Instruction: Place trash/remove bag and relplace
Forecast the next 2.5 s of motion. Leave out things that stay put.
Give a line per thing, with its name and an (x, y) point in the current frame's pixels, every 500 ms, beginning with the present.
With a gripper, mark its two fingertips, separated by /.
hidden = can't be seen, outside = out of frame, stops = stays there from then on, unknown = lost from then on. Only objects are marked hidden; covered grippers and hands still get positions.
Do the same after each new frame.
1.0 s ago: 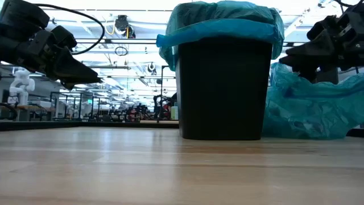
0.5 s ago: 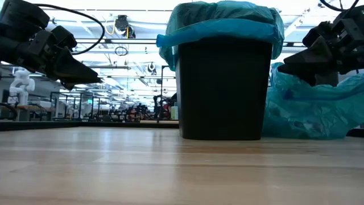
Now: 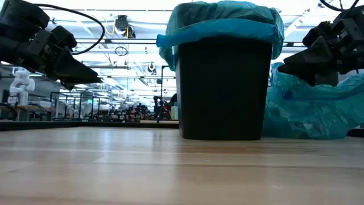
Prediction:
robot's right gripper: (282, 63)/(277, 70) (282, 63)/(277, 70) (282, 63)/(277, 70) (285, 61)/(279, 69) (292, 57)/(284, 66) (292, 57)/(284, 66)

